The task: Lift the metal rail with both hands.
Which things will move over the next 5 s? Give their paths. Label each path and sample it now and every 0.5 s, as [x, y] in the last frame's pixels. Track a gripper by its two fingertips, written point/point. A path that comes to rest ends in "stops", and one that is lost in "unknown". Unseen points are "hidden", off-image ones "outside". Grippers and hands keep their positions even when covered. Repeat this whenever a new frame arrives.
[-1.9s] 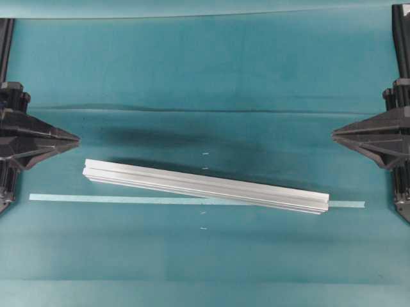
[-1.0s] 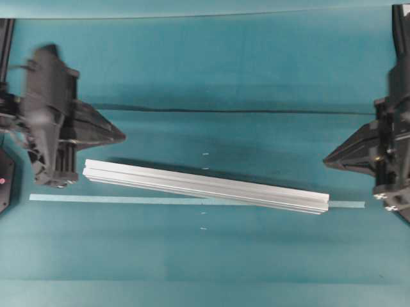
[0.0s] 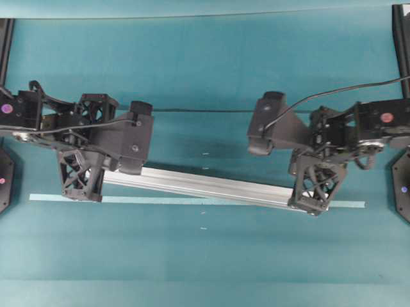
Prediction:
metal rail: [206, 186] [206, 186] [206, 186] [206, 186] [206, 186] [206, 186] [206, 186] [206, 186] [207, 183] [207, 183] [209, 176]
robot's left gripper: [129, 159]/[128, 164] [135, 142]/[126, 188] [138, 147]/[128, 191] [145, 155]/[137, 197] [149, 155]/[141, 194] [146, 154]/[140, 192] [142, 153]/[137, 191] [141, 157]/[137, 189] [142, 171]/[139, 184] [141, 169]/[138, 182] [136, 154]/[132, 169]
robot's right gripper: [290, 178]/[290, 176] [278, 201]/[284, 159] [274, 213]/[279, 169] [272, 220]/[277, 178] [271, 221]/[276, 180] [276, 218]/[281, 178] [275, 214]/[281, 176] [273, 213]/[279, 178] [277, 206]/[279, 190] [275, 210]/[278, 193] [286, 206]/[289, 187]

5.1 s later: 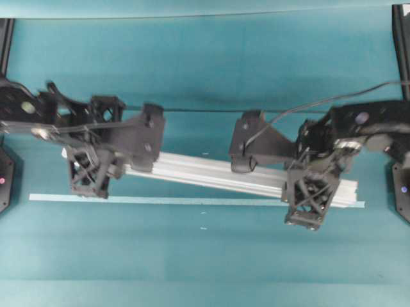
metal rail: [209, 174] [210, 155] [208, 143] [205, 133] [205, 126] [210, 140] [205, 157] [203, 170] [207, 181] [207, 185] [204, 187]
robot's left gripper: [135, 150]/[131, 165] [124, 125]/[120, 143] [122, 110]/[118, 131] [111, 120]/[109, 142] [104, 117]/[102, 140] [116, 130]/[115, 151] [127, 148]/[126, 166] [135, 162]/[134, 178] [137, 171]/[135, 186] [135, 177]/[133, 191] [132, 180]/[131, 194]
robot's right gripper: [288, 204]/[291, 185] [303, 194]/[305, 171] [320, 182]/[322, 158] [319, 160]/[321, 136] [324, 148]/[325, 124] [321, 158]/[323, 135] [296, 177]/[298, 157] [287, 188]/[288, 170] [283, 197]/[284, 180] [279, 201]/[281, 185] [275, 202]/[276, 186]

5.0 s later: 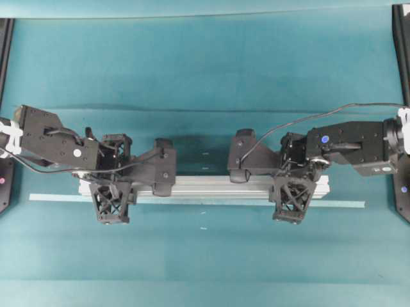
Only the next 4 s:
robot's left gripper: [132, 180]/[130, 194] [133, 177]/[132, 191] [136, 179]/[135, 192] [137, 180]/[136, 194] [141, 182]/[139, 195] [145, 171]/[140, 212] [139, 170]/[133, 211] [129, 150]/[123, 198] [125, 135]/[119, 189]
robot's right gripper: [274, 202]/[276, 186] [274, 202]/[276, 186] [274, 202]/[275, 186] [274, 204]/[275, 188] [272, 204]/[274, 188] [265, 219]/[269, 181] [264, 217]/[267, 178] [253, 188]/[257, 145] [263, 166]/[265, 117]

